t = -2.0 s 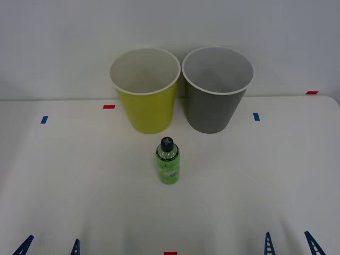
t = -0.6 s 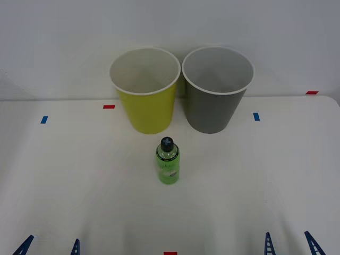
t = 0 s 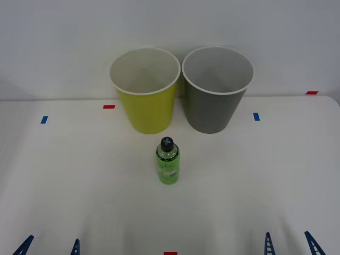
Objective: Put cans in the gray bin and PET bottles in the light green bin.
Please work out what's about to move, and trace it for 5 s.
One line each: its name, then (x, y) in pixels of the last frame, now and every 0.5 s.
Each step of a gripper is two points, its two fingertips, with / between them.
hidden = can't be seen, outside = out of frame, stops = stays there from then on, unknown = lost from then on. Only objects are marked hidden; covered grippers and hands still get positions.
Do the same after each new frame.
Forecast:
robot's left gripper: (76, 242)/(33, 238) (76, 242)/(33, 238) (76, 242)/(33, 238) (76, 242)/(33, 238) (76, 242)/(33, 238) (76, 242)/(33, 238) (78, 243)/(36, 239) (91, 232)/(53, 215) (117, 212)/(85, 189) (135, 196)/(105, 173) (150, 190)/(122, 166)

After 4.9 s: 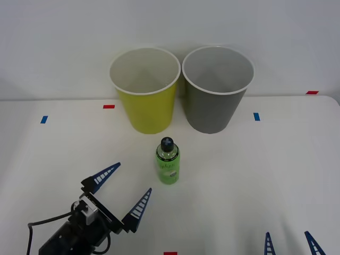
green PET bottle with black cap: (168, 161) (168, 161) (168, 161) (168, 161) (170, 163) (173, 163) (174, 160) (163, 147) (136, 127) (119, 101) (119, 70)
robot's left gripper: (149, 190)/(120, 166) (164, 186)/(136, 162) (180, 173)/(151, 151) (191, 169)/(161, 147) (197, 163)/(168, 143) (189, 156)/(177, 147) (187, 152)/(181, 148) (177, 141)/(171, 138) (149, 119)/(142, 116) (119, 94)/(111, 92) (110, 55)/(101, 53)

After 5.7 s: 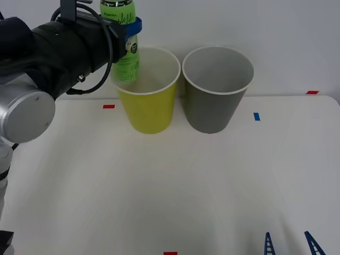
green PET bottle with black cap: (120, 28) (136, 23) (142, 18) (141, 19) (142, 73) (143, 100) (143, 104) (144, 105) (145, 105) (144, 104) (143, 103)
robot's left gripper: (133, 20)/(125, 18) (149, 13)/(141, 11) (152, 5)/(145, 3) (151, 7)/(143, 6) (162, 10)/(129, 3) (153, 15)/(115, 7) (129, 72)/(90, 65) (115, 120)/(77, 115) (102, 147)/(66, 144) (100, 184)/(65, 181) (89, 205)/(50, 200)

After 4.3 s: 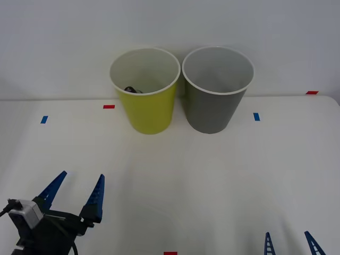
robot's left gripper: (101, 176)/(66, 173) (93, 195)/(56, 191) (81, 229)/(40, 224) (68, 240)/(23, 238) (69, 242)/(25, 240) stops

